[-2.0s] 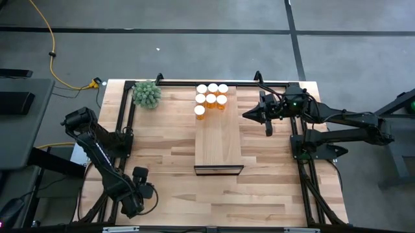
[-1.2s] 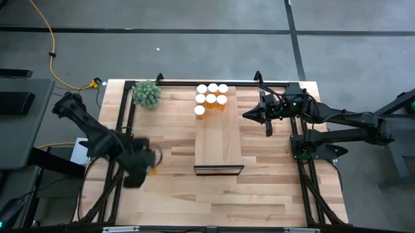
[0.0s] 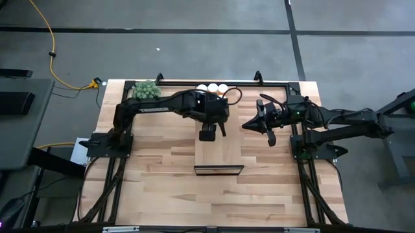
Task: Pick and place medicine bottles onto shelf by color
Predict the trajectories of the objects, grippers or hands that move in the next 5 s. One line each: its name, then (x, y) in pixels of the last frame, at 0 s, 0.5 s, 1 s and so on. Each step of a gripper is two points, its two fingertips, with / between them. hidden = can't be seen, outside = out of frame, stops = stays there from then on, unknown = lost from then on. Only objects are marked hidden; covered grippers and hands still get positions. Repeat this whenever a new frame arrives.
robot's left gripper: (215, 115)/(215, 124) (210, 113)/(210, 122) (210, 114)/(210, 123) (211, 110)/(211, 122) (211, 107)/(211, 119) (210, 104)/(210, 116) (211, 105)/(211, 118) (206, 102)/(207, 116) (178, 112)/(177, 124) (162, 109)/(162, 120) (157, 121)/(157, 122)

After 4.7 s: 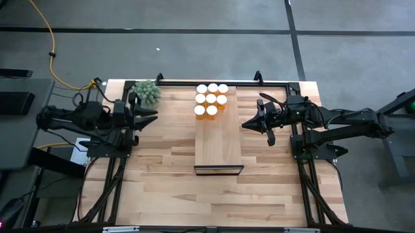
robot's left gripper: (159, 113)/(159, 117) (155, 123)/(155, 123) (162, 132)/(162, 132) stops
robot's right gripper: (242, 126)/(242, 126) (242, 126)/(242, 126) (242, 126)/(242, 126) (245, 129)/(245, 129) (260, 132)/(260, 132) (265, 134)/(265, 134) (260, 136)/(260, 136) stops

